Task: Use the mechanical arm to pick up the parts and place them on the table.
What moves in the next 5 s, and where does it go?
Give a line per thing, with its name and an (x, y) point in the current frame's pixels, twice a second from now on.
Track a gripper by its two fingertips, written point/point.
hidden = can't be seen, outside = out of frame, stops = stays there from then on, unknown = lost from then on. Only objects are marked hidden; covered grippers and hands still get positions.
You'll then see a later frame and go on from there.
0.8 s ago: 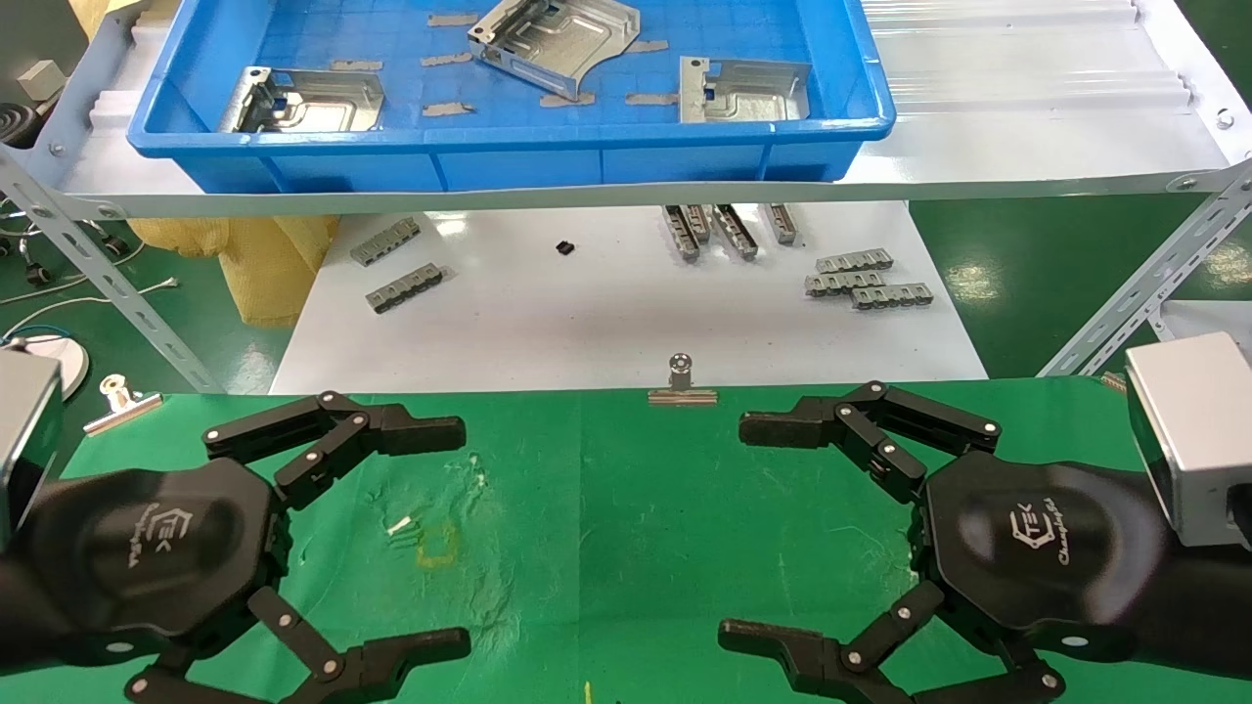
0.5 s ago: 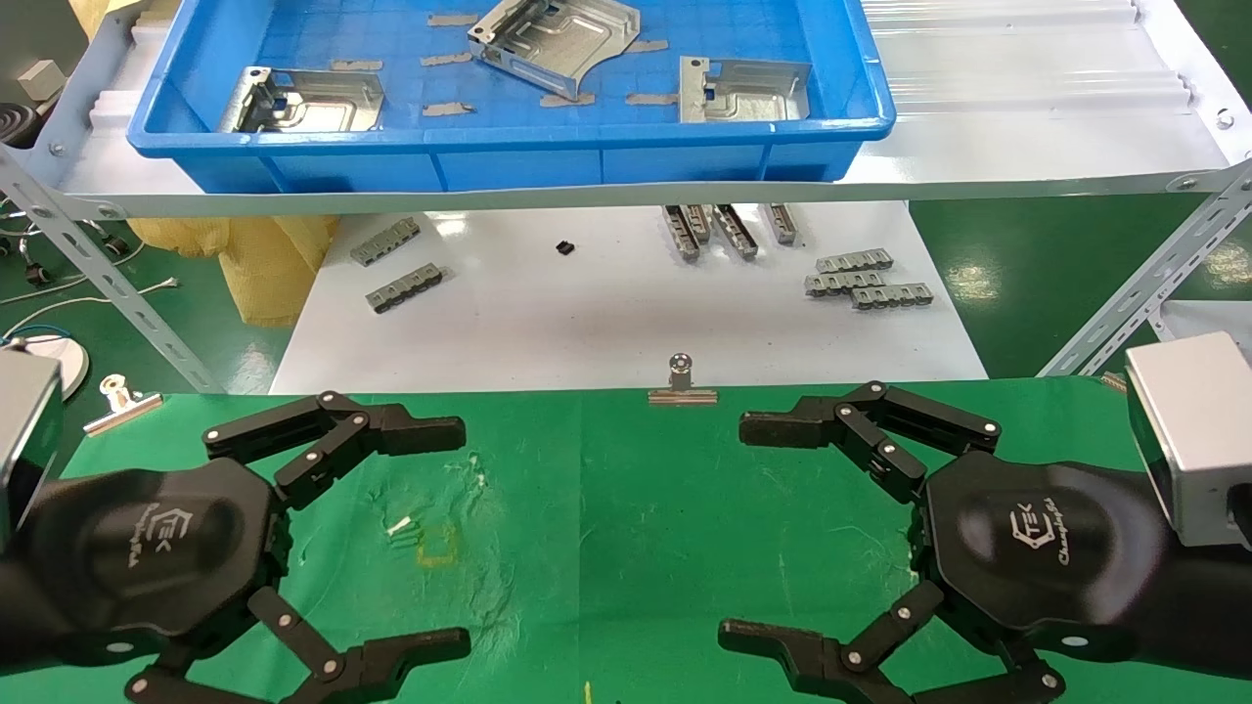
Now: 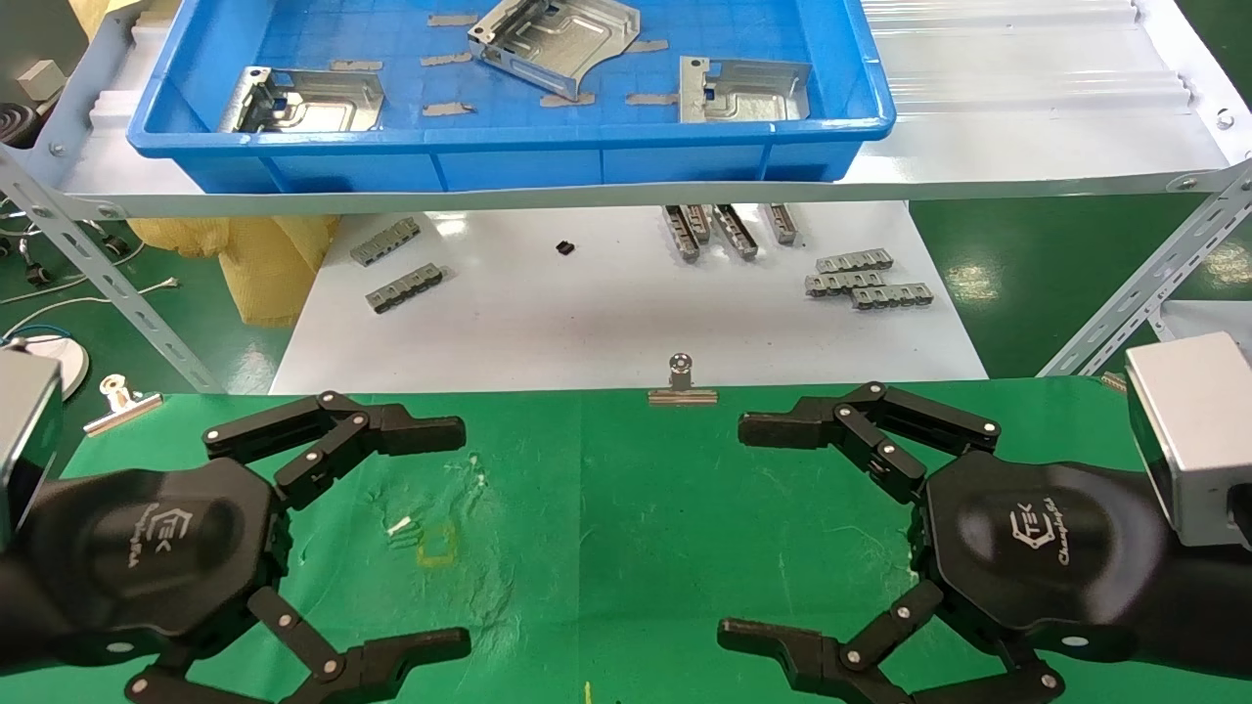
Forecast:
flat stamped metal plate: (556, 37) (556, 37) (556, 37) (556, 37) (556, 37) (556, 37) (556, 37) (558, 38) (562, 29) hidden (591, 154)
robot's left gripper: (463, 617)/(459, 443) (463, 616)/(459, 443) (463, 617)/(459, 443) (522, 373)/(494, 230) outside outside (548, 4)/outside (537, 12)/outside outside outside (563, 38)/(557, 20)
robot's right gripper: (733, 640)/(738, 434) (721, 620)/(727, 446) (703, 574)/(708, 478) (697, 535)/(699, 511) (697, 528)/(698, 518) (697, 528)/(698, 518) (697, 533)/(698, 513) (701, 564)/(705, 485) (717, 612)/(723, 450) (733, 638)/(737, 434) (734, 641)/(739, 433)

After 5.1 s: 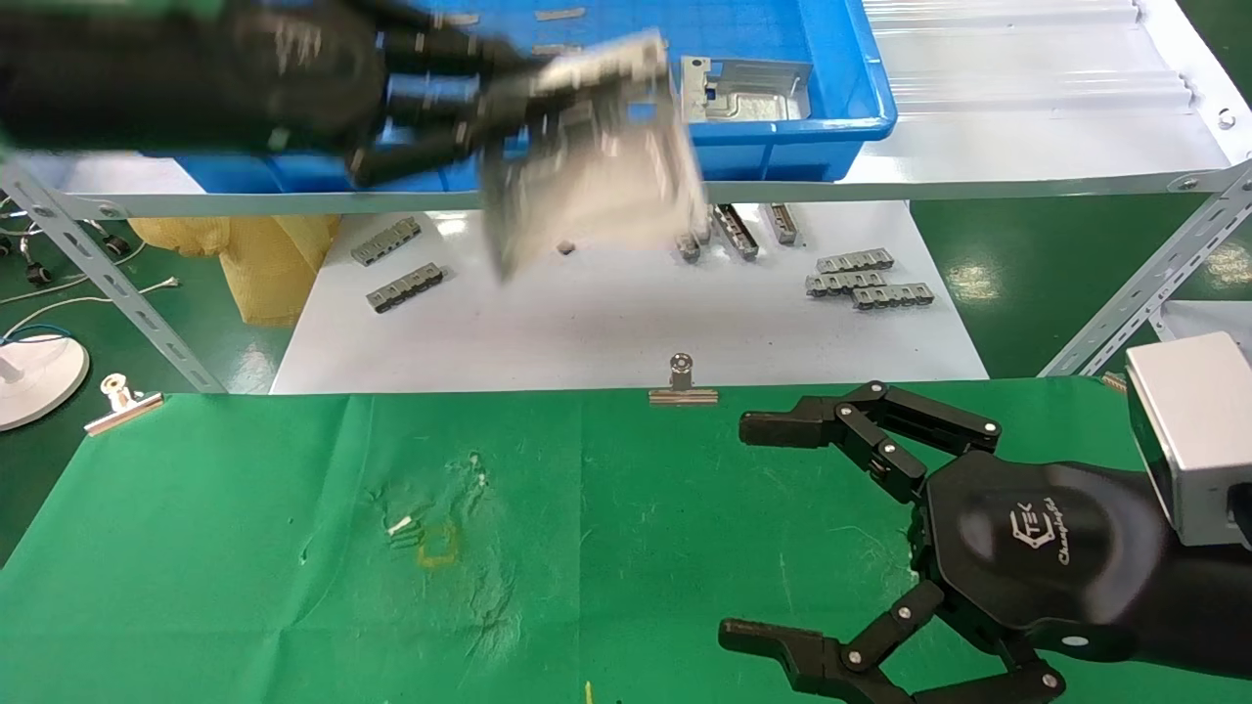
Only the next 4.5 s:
flat stamped metal plate: (591, 154) (462, 505) (428, 536) stops
robot's left gripper: (552, 113)/(548, 94) (465, 421)/(466, 406) (429, 478)/(431, 465) (434, 469)/(433, 448) (425, 460)/(414, 413) (431, 469)/(411, 393) (445, 466)/(422, 374) (453, 479)/(432, 372) (459, 540)/(445, 401) unknown

